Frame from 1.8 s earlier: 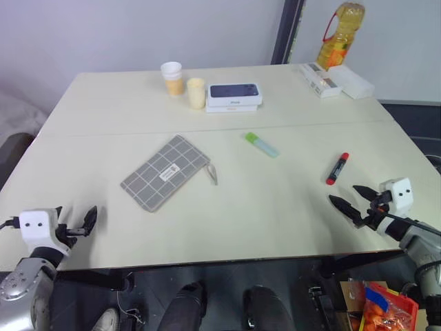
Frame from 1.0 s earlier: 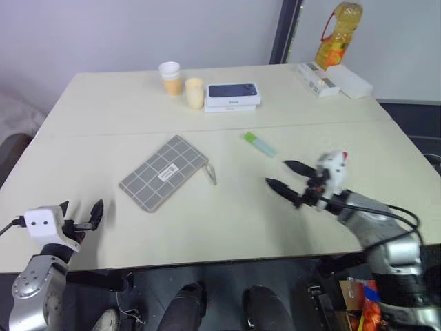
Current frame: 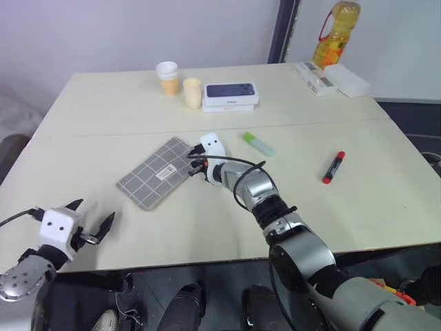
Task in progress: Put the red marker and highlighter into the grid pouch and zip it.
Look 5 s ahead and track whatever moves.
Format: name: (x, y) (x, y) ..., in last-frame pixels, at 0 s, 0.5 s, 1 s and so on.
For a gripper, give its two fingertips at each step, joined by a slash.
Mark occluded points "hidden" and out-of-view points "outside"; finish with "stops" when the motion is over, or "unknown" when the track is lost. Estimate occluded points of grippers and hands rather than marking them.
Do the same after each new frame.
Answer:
gray grid pouch: (162, 174) (160, 174) (157, 175) (157, 175) (155, 171) (162, 163) (181, 154) (192, 153) (195, 154) (203, 152) (198, 149)
left gripper: (83, 199)/(115, 212) (132, 180)/(148, 198) (126, 185)/(141, 206) (130, 182)/(144, 207) (145, 179)/(153, 197) (155, 178)/(157, 182) (168, 166)/(170, 169) (178, 168)/(182, 171) (182, 169)/(185, 173) (187, 166)/(191, 169) (182, 161)/(186, 164)
right gripper: (188, 157)/(189, 154) (186, 156)/(188, 153) (186, 158)/(187, 155) (185, 159)/(186, 157) (184, 160)/(185, 158) (196, 155)/(204, 148) (221, 153)/(239, 142) (221, 150)/(239, 140) (224, 151)/(231, 148) (197, 169)/(200, 167) (215, 164)/(220, 158)

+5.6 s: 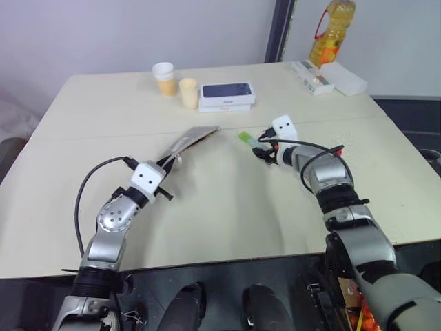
gray grid pouch: (187, 144) (191, 144) (197, 142) (203, 145) (209, 155) (215, 167) (222, 169) (225, 158) (226, 154) (224, 153) (223, 151)
green highlighter: (256, 143) (256, 143) (249, 146) (243, 148) (240, 159) (239, 172) (237, 172) (237, 157) (236, 152) (235, 152) hidden
red and black marker: (331, 166) hidden (332, 166) (333, 167) (333, 167) (333, 167) (334, 167) (334, 167) (329, 163) (306, 153) (272, 159)
left gripper: (172, 154)/(176, 157) (174, 154)/(178, 157) (180, 153)/(184, 156) (186, 156)/(190, 159) (196, 165)/(199, 169) (207, 177)/(209, 181) (213, 177)/(215, 181) (213, 166)/(216, 169) (214, 162)/(217, 165) (211, 160)/(214, 163) (208, 157)/(211, 160)
right gripper: (252, 148)/(260, 138) (259, 153)/(266, 144) (256, 157)/(263, 148) (249, 159)/(256, 150) (245, 170)/(251, 159) (243, 182)/(247, 170) (250, 181)/(258, 161) (292, 171)/(309, 155) (320, 169)/(331, 163) (309, 162)/(314, 157) (281, 169)/(285, 163)

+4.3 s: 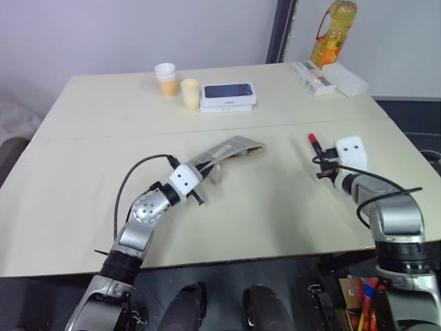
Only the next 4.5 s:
gray grid pouch: (225, 154) (224, 152) (228, 156) (236, 166) (240, 156) (248, 142) (254, 136) (250, 142) (243, 157) (239, 174)
red and black marker: (320, 151) (286, 157) (261, 164) (247, 172) hidden hidden hidden hidden hidden hidden
left gripper: (212, 161)/(215, 164) (209, 158)/(212, 162) (213, 161)/(215, 164) (224, 171)/(226, 174) (223, 157)/(226, 161) (226, 144)/(230, 148) (234, 142)/(237, 146) (228, 142)/(232, 145) (208, 150)/(216, 159) (180, 171)/(194, 185)
right gripper: (320, 159)/(325, 154) (292, 166)/(296, 160) (270, 172)/(273, 166) (252, 175)/(253, 169) (251, 167)/(261, 148) (246, 161)/(261, 140) (233, 158)/(246, 148) (266, 139)/(269, 136) (297, 145)/(304, 138) (288, 185)/(302, 172)

